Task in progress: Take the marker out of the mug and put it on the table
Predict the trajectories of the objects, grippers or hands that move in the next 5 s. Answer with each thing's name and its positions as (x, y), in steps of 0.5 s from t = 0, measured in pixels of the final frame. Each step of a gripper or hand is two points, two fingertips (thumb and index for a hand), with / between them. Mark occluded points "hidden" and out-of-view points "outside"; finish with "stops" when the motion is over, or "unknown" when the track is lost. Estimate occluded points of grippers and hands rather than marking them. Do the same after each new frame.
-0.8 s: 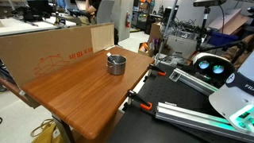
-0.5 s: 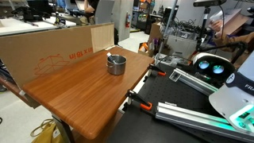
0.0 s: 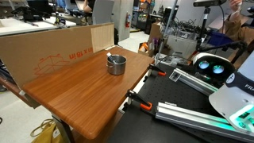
human hand: (236, 1)/(231, 1) (230, 8)/(225, 9) (230, 18)/(225, 20) (228, 28)/(222, 30) (228, 37)/(222, 38) (226, 42)/(220, 43) (225, 47)/(219, 48) (224, 52)/(218, 53) (224, 53)/(218, 54) (224, 52)/(218, 54) (221, 46)/(215, 47)
gripper: outside outside outside (147, 15)/(134, 17) (138, 30)/(126, 35) (130, 38)/(119, 45) (124, 46)/(112, 53) (122, 51)/(110, 59) (118, 54)/(108, 60) (116, 57)/(112, 60) (115, 58)/(112, 59)

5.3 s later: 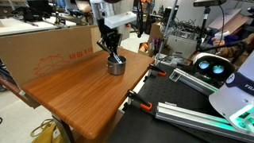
white marker with black cap: (117, 59) (119, 38) (130, 32) (126, 40) (124, 49) (125, 56) (123, 58) stops
human hand: (218, 39)/(212, 39) (214, 37)/(208, 38) (210, 44)/(204, 46) (210, 52)/(205, 52) outside outside outside outside outside outside outside
gripper: (115, 55)/(112, 56) (118, 31)/(114, 32) (128, 27)/(125, 27) (126, 36)/(123, 36) (124, 46)/(121, 46) (125, 52)/(122, 53) (125, 55)/(120, 56) (126, 53)/(115, 55) (125, 48)/(113, 51) (126, 32)/(113, 32) (128, 32)/(115, 32)

